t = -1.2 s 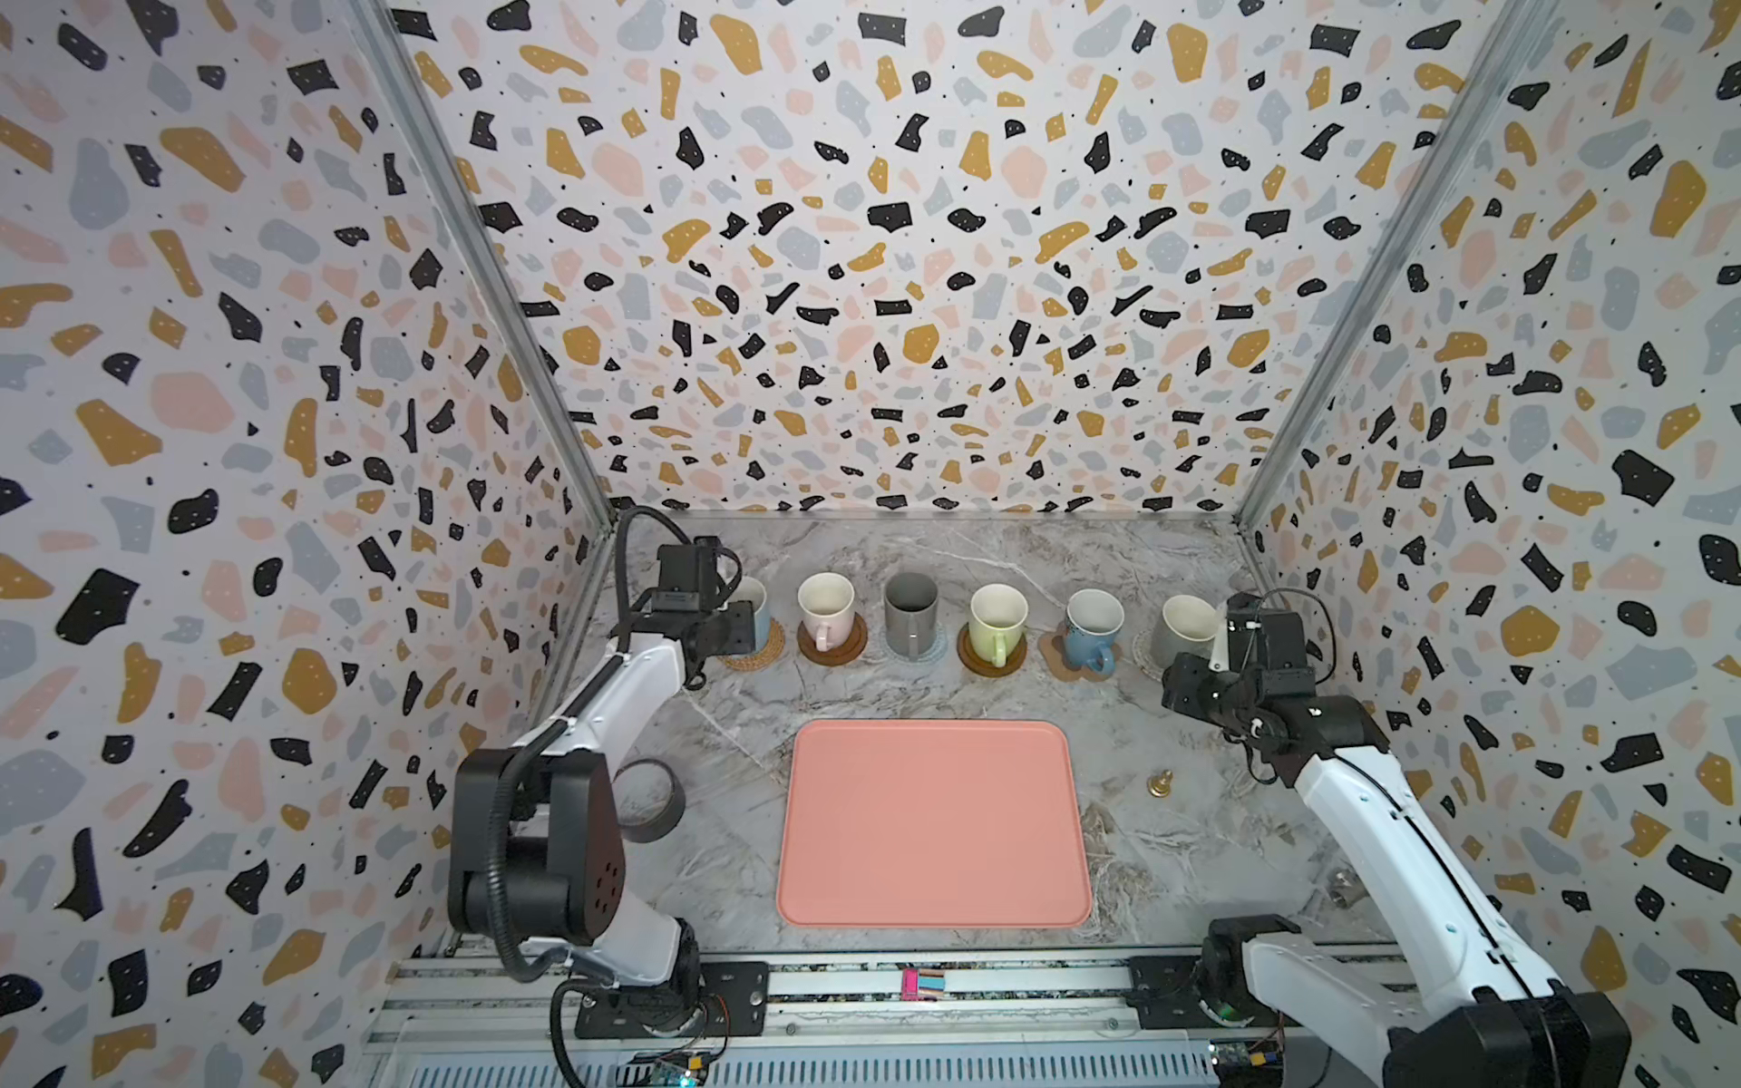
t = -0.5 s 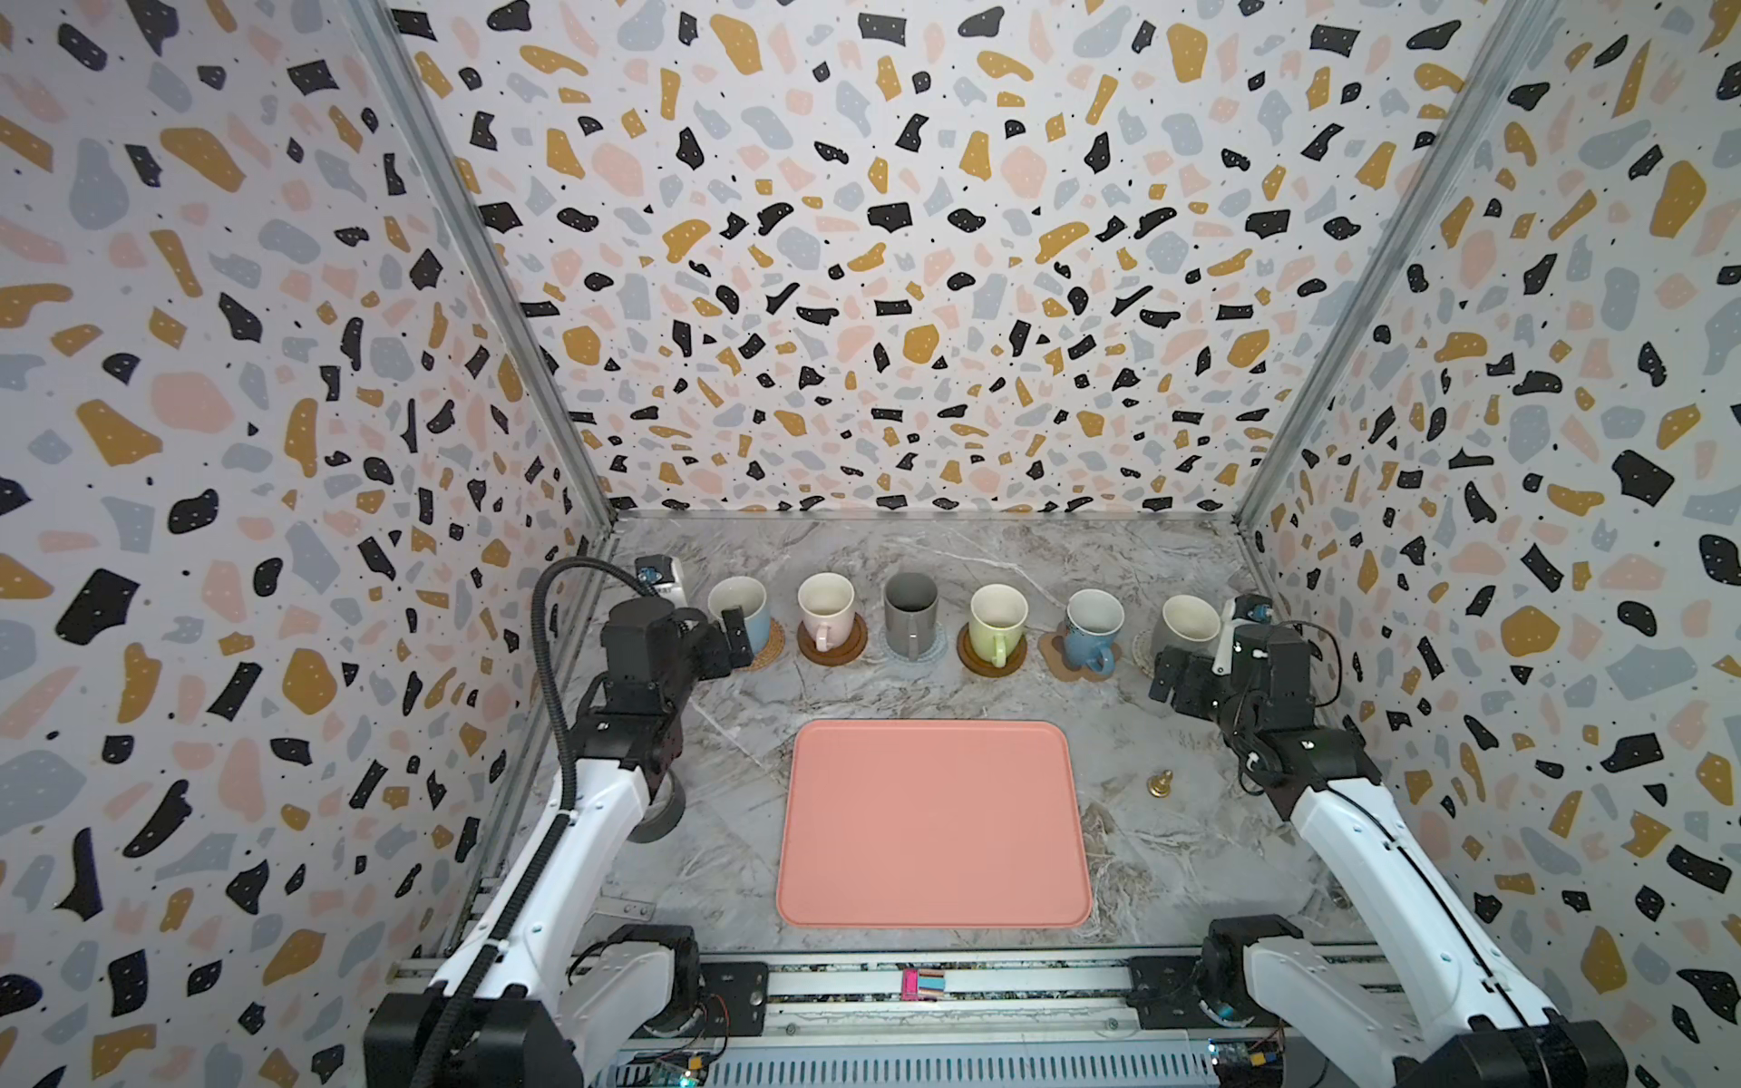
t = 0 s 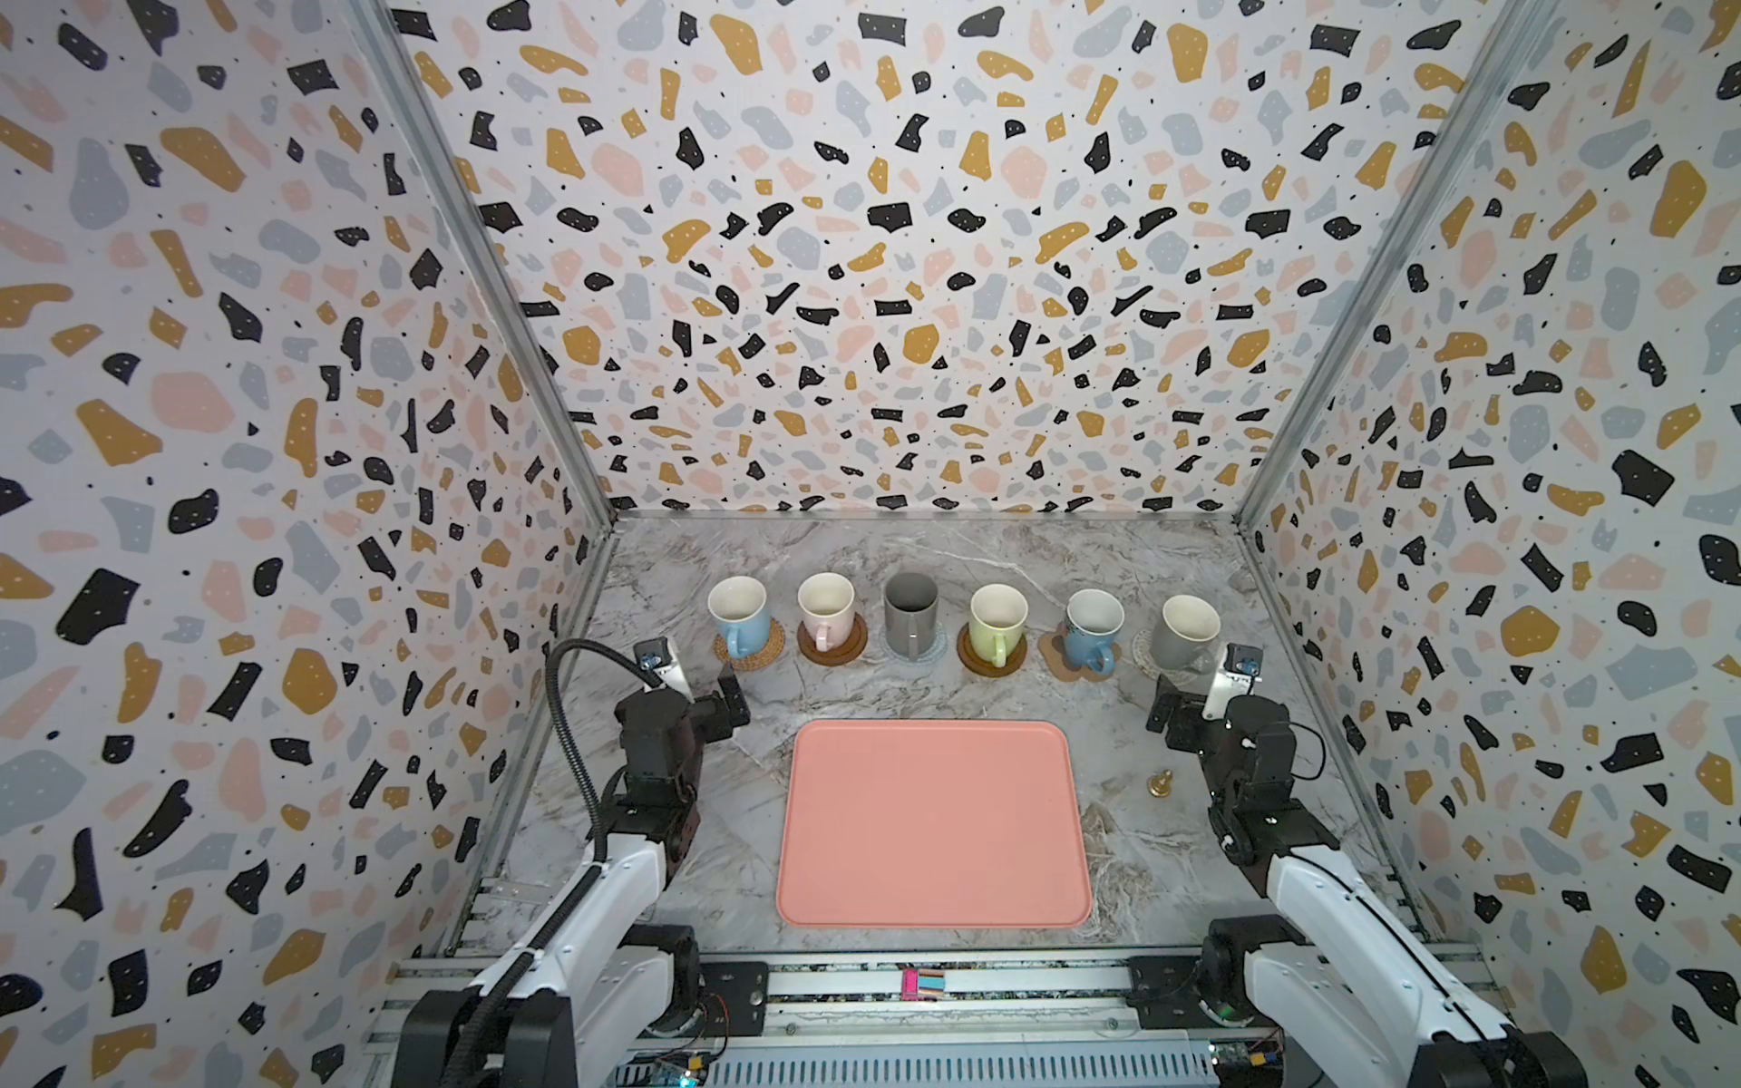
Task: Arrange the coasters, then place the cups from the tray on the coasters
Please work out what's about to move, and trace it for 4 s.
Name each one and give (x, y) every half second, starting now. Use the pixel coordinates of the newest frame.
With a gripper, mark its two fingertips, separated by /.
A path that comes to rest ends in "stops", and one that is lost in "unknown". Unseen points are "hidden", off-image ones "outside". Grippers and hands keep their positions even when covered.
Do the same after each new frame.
robot's right gripper: (1164, 677)/(1233, 691) (1163, 696)/(1232, 711) (1171, 684)/(1241, 702) (1171, 684)/(1240, 700) (1170, 677)/(1239, 692) (1158, 660)/(1225, 670) (1132, 676)/(1198, 680) stops

